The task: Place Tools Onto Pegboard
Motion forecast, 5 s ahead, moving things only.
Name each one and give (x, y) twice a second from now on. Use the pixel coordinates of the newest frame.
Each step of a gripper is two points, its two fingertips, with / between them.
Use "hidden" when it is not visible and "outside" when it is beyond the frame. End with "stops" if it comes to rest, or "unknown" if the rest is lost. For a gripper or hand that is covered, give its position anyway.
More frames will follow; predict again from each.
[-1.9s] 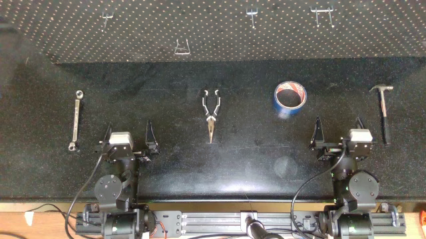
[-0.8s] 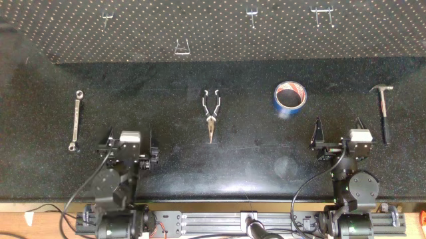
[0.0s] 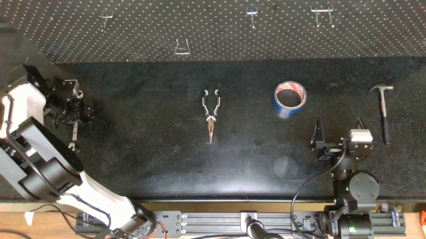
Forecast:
silver wrench: (76, 121) (79, 120) (101, 85) (111, 64) (113, 54) (117, 43) (118, 39) stops
black and white pliers: (211, 115) (211, 115) (211, 115) (211, 115) (211, 115) (211, 115) (211, 115) (211, 115) (211, 115) (210, 115) (181, 58)
left gripper: (67, 111)/(93, 109) (77, 108)/(83, 108) (98, 82)/(104, 81) (108, 65)/(114, 64) (126, 82)/(141, 80) (157, 117)/(185, 111) (198, 104)/(231, 100) (199, 100)/(227, 98) (200, 100)/(224, 99) (203, 101)/(219, 100) (174, 52)/(188, 49)

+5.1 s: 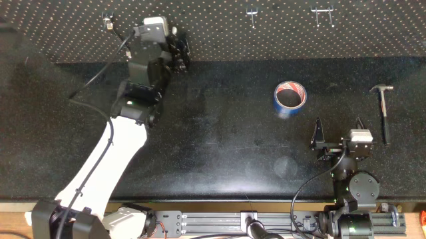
blue tape roll: (290, 98) (290, 98) (290, 98) (290, 98) (290, 98) (290, 98) hidden hidden (280, 68) (255, 35) (255, 30)
left gripper: (167, 39)/(181, 37) (168, 36)/(182, 33) (151, 61)/(184, 54) (113, 126)/(151, 117) (119, 121)/(158, 120) stops
right gripper: (318, 118)/(358, 118) (318, 118)/(358, 118) (318, 118)/(358, 118) (318, 118)/(358, 118) (318, 118)/(358, 118) (308, 114)/(346, 114) (267, 99)/(295, 98) (267, 97)/(284, 96) (265, 76)/(271, 74) (238, 49)/(244, 46) (238, 46)/(246, 43)

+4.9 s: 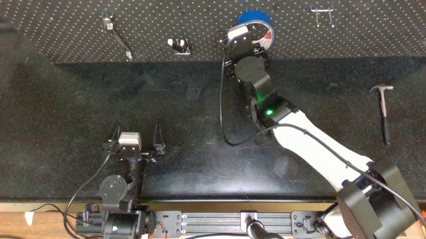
claw hammer with black handle: (383, 113) (383, 113) (383, 113) (383, 113) (383, 113) (385, 105) (391, 65) (337, 42) (321, 34) (320, 30) (320, 30)
right gripper: (239, 45)/(245, 42) (235, 52)/(251, 45) (246, 64)/(270, 55) (315, 97)/(340, 92) (373, 124)/(395, 122) (382, 117)/(389, 117) (387, 85)/(393, 86) (338, 66)/(345, 64) (317, 55)/(325, 55) (318, 80)/(356, 73) (305, 121)/(343, 114)

